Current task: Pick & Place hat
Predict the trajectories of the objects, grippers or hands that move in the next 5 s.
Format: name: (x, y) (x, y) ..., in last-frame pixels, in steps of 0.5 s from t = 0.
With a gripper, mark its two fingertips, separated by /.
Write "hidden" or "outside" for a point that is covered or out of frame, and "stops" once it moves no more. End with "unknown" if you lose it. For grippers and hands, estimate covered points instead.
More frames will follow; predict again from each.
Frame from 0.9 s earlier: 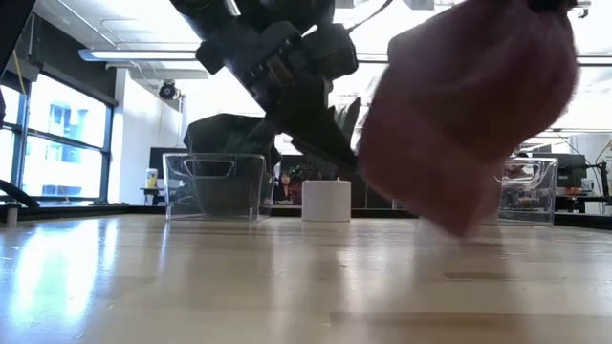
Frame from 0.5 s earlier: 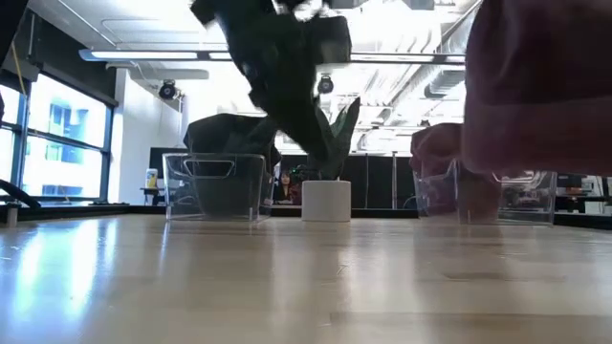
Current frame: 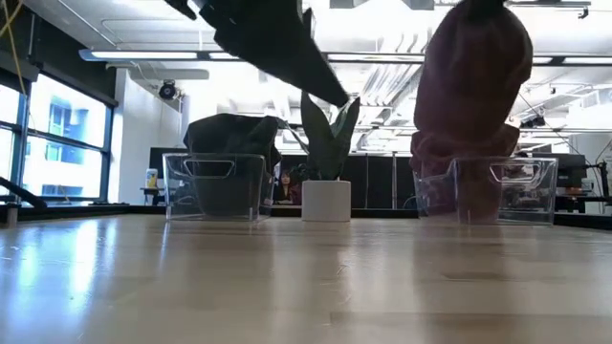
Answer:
maroon hat: (472, 78) (478, 116) (478, 145) (484, 153) (480, 157) (479, 158) (478, 160) (477, 162) stops
robot's left gripper: (342, 67)/(340, 62) (339, 76)/(337, 74) (339, 76)/(336, 74) (338, 77)/(335, 75) (338, 77)/(335, 75) (338, 84)/(334, 82) (346, 91)/(344, 89) (346, 90)/(343, 85) (326, 80)/(323, 75) (233, 68)/(228, 64) (198, 37)/(194, 29)
robot's right gripper: (469, 16)/(469, 15) (477, 81)/(476, 81) (473, 100)/(472, 99) (462, 108)/(461, 107) (460, 111)/(456, 107) (476, 117)/(469, 109) (472, 85)/(474, 88) (457, 123)/(458, 122) (460, 90)/(460, 90) (458, 45)/(458, 45) (457, 63)/(457, 63)

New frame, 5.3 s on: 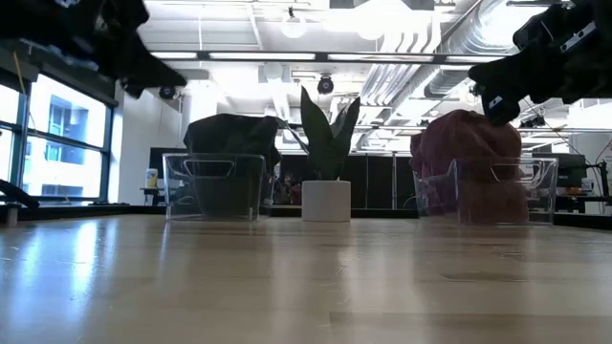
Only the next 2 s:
robot's left gripper: (189, 52)/(188, 50) (150, 62)/(150, 62) (158, 80)/(158, 80) (159, 67)/(159, 67) (160, 71)/(160, 71)
robot's right gripper: (470, 70)/(469, 70) (472, 69)/(472, 69) (473, 69)/(473, 70) (474, 70)/(474, 70) (500, 63)/(500, 63)

